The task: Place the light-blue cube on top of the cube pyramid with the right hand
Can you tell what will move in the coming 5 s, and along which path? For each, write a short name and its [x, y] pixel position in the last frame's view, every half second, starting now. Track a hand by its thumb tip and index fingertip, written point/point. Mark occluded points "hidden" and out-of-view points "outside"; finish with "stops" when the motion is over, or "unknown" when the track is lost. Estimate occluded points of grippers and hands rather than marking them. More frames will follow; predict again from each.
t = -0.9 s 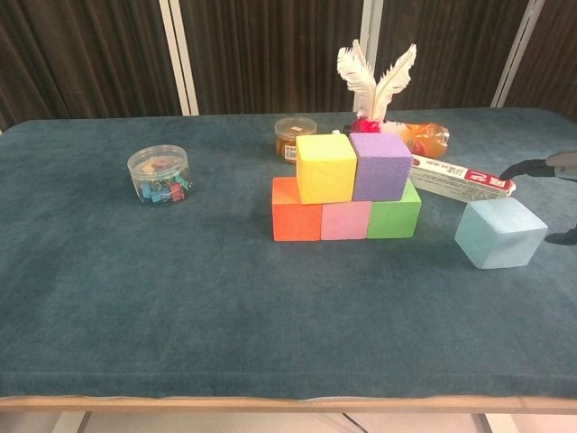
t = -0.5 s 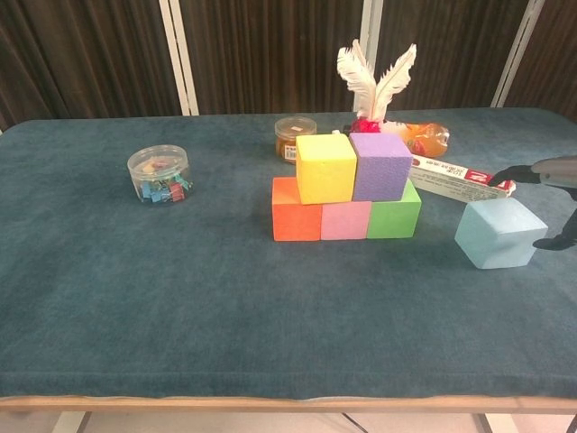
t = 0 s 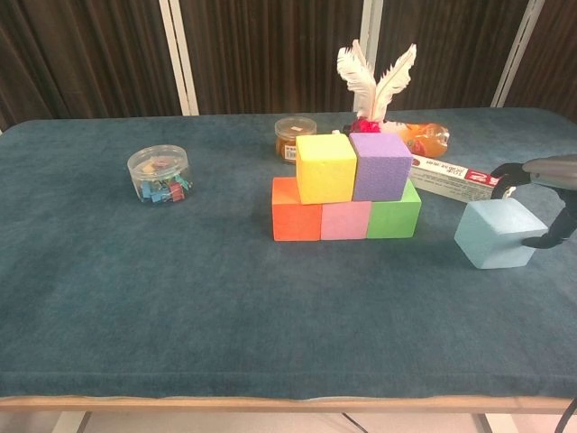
light-blue cube: [501, 233] [507, 185] [480, 86] [380, 64] [369, 88] [364, 102] [366, 111] [370, 113] [371, 116] stops
right robot hand: [523, 242]/[493, 200] [531, 196]/[501, 151] [503, 94]/[482, 44] [391, 68]/[395, 14] [383, 91]/[375, 49] [379, 106]/[367, 68] [379, 113]/[368, 76] [383, 115]/[371, 78] [385, 119]/[373, 83] stops

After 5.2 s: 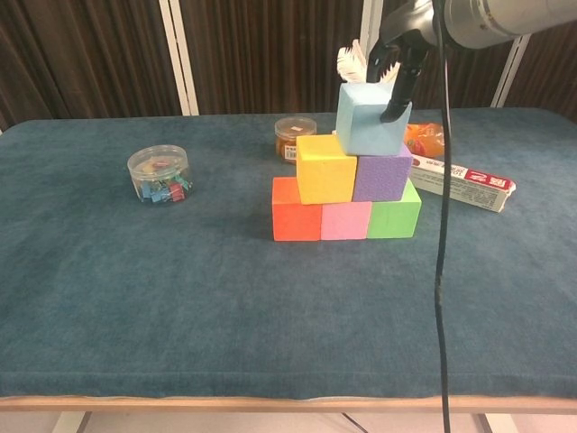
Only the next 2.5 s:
right robot hand: [382, 119]/[371, 85] [379, 120]/[367, 85] [377, 118]/[358, 64] [398, 97]/[369, 33] outside outside

